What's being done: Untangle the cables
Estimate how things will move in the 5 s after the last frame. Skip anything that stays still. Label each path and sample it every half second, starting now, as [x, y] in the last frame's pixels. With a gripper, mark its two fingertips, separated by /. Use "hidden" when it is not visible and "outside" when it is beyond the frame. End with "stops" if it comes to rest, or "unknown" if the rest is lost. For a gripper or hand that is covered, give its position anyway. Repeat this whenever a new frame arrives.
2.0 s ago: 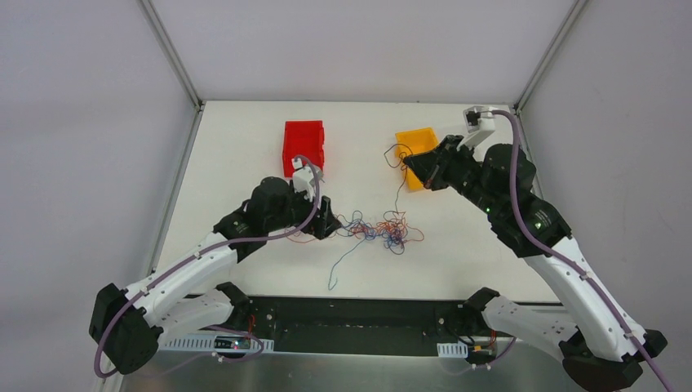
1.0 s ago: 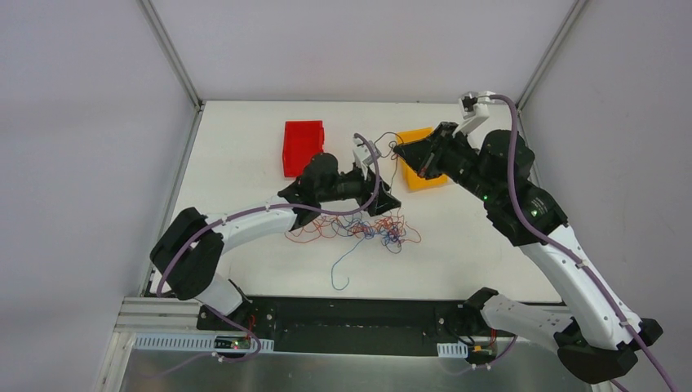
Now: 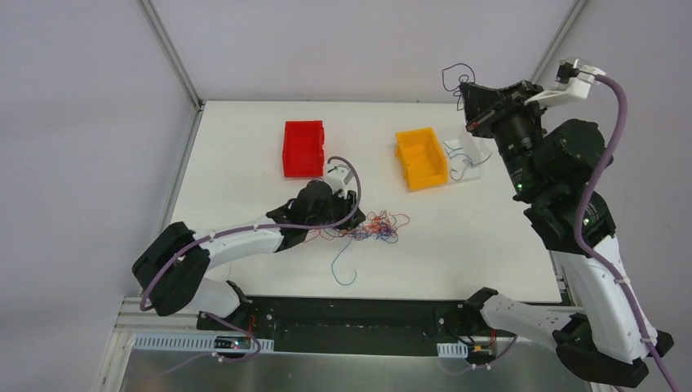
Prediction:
dark purple cable: [458, 92] [426, 117] [449, 105] [439, 107] [430, 139] [420, 150] [419, 156] [420, 162] stops
robot's left gripper: [357, 213]/[365, 217] [327, 204]/[346, 211] [308, 204]/[329, 210] [306, 206]/[328, 211] [307, 207]/[329, 212] [306, 210]/[328, 215] stops
robot's right gripper: [465, 83]/[465, 83] [457, 74]/[457, 74] [457, 66]/[457, 66] [451, 73]/[451, 73] [438, 110]/[438, 110] [416, 135]/[416, 135] [427, 153]/[427, 153] [426, 166]/[426, 166] [425, 165]/[425, 165] [421, 149]/[433, 154] [400, 164]/[423, 170]

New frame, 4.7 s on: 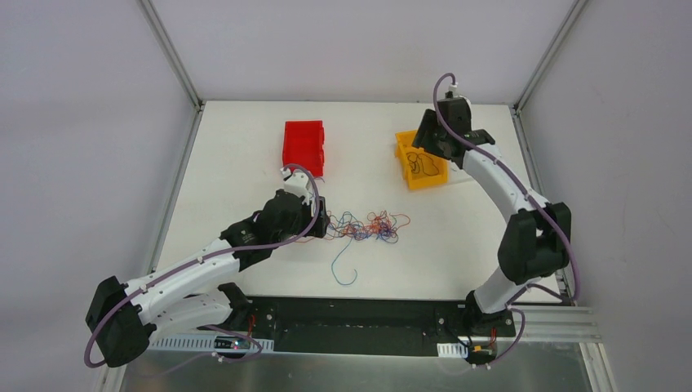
orange cable: [328, 232] [328, 232] [328, 232] [328, 232] [328, 232] [328, 231] [330, 231] [327, 223] [317, 218] [308, 216] [304, 213]
multicoloured cable tangle: [367, 231] [367, 231] [367, 231] [366, 231] [364, 231] [363, 230] [362, 228] [366, 224] [379, 221] [381, 223] [375, 226]
robot's left gripper: [305, 213]/[329, 218] [306, 214]/[332, 220] [306, 221]/[335, 228] [305, 228]/[334, 234] [306, 236]/[334, 239] [306, 239]/[334, 242] [315, 231]/[339, 234] [320, 222]/[321, 222] [270, 212]/[271, 212] [253, 210]/[254, 210] [261, 193]/[262, 193]
robot's right gripper: [415, 142]/[433, 149] [386, 188]/[408, 190] [374, 224]/[394, 224] [367, 230]/[386, 228] [363, 235]/[380, 234] [365, 233]/[378, 232] [377, 225]/[377, 225] [393, 216]/[393, 216] [425, 211]/[425, 211] [425, 213]/[425, 213] [376, 214]/[398, 213]

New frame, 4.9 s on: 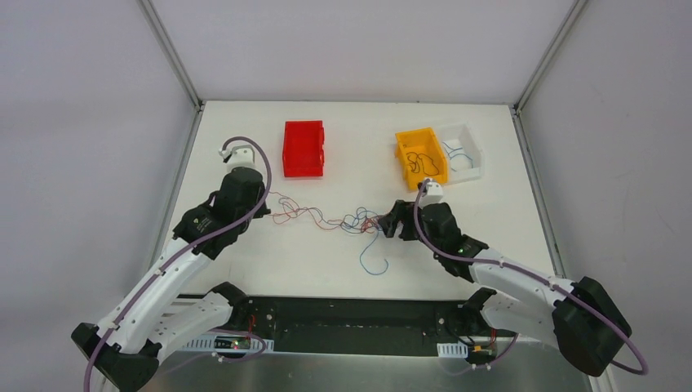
orange cable: [304, 213] [302, 210] [301, 208] [300, 205] [306, 206] [303, 202] [303, 203] [290, 215] [306, 214] [323, 213] [332, 213]
multicoloured cable tangle: [375, 226] [374, 226] [374, 226] [373, 225] [376, 223] [387, 224] [408, 222] stops
robot's left gripper: [259, 197]/[260, 197] [268, 187]/[268, 187] [268, 187]/[269, 187] [267, 187]/[268, 187] [260, 188]/[260, 188] [219, 187]/[220, 187] [202, 186]/[203, 186] [209, 182]/[210, 182] [266, 192]/[266, 192] [303, 198]/[329, 207] [327, 202]/[352, 220]
robot's right gripper: [379, 219]/[401, 219] [361, 179]/[385, 172] [335, 223]/[348, 213] [325, 225]/[332, 218] [343, 220]/[343, 220] [394, 211]/[394, 211] [427, 210]/[427, 210] [425, 213]/[425, 213] [413, 217]/[413, 217] stops

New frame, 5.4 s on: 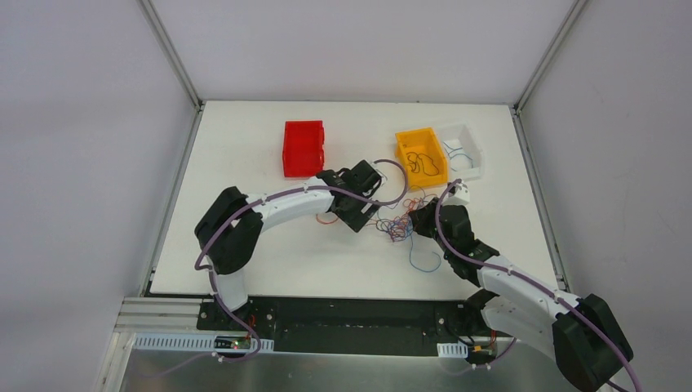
orange cable: [334, 214] [334, 214] [331, 212] [324, 208] [312, 204] [302, 206] [305, 204] [305, 204] [309, 202] [320, 196] [325, 193]
robot's left gripper: [337, 207]/[357, 225] [362, 218]/[362, 218] [354, 213]/[355, 213] [341, 205]/[341, 205] [304, 195]/[304, 195] [278, 197]/[309, 195] [262, 211]/[293, 204] [260, 220]/[286, 204] [279, 212]/[303, 199] [298, 194]/[327, 192] [304, 188]/[333, 190]
robot's right gripper: [411, 212]/[411, 212] [411, 212]/[411, 212] [386, 219]/[404, 222] [391, 214]/[408, 220] [417, 216]/[417, 216] [412, 214]/[419, 219] stops

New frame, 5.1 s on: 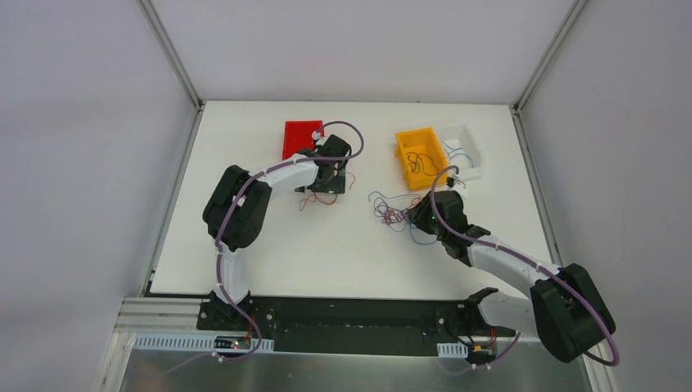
orange cable: [325, 193] [329, 188] [309, 190] [295, 170] [300, 147] [298, 135] [299, 139] [303, 148] [306, 152] stops
robot's left gripper: [305, 189]/[334, 191] [320, 193]/[320, 193] [292, 177]/[292, 177] [274, 154]/[275, 154] [285, 133]/[285, 133] [281, 108]/[282, 108] [288, 124]/[288, 124] [278, 147]/[278, 147] [299, 138]/[299, 138] [297, 152]/[297, 152] [294, 154]/[301, 154]

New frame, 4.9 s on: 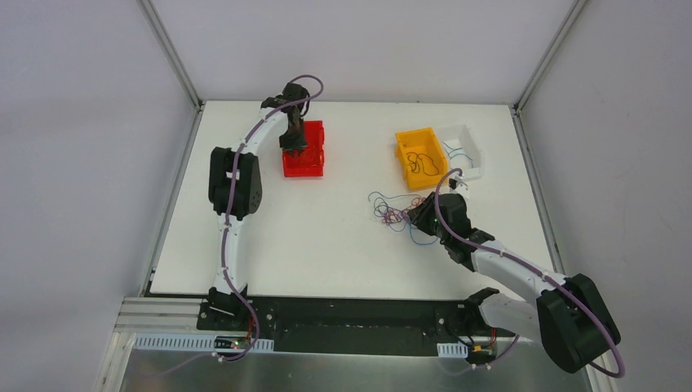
multicoloured cable tangle: [400, 213] [400, 213] [400, 213] [400, 213] [402, 214] [378, 214] [366, 224] stops
robot's left gripper: [295, 154]/[299, 154] [287, 141]/[313, 141] [296, 189]/[326, 192] [305, 192]/[333, 198] [313, 194]/[338, 202] [311, 190]/[336, 199] [313, 194]/[338, 202] [333, 200]/[354, 207] [335, 207]/[354, 212] [325, 198]/[346, 205] [320, 197]/[341, 204]
robot's right gripper: [409, 212]/[415, 215] [409, 213]/[415, 216] [409, 214]/[416, 218] [411, 205]/[431, 217] [412, 201]/[433, 214] [378, 206]/[398, 215] [367, 203]/[388, 210] [403, 223]/[420, 230] [399, 228]/[414, 233] [401, 216]/[401, 216] [394, 200]/[394, 200]

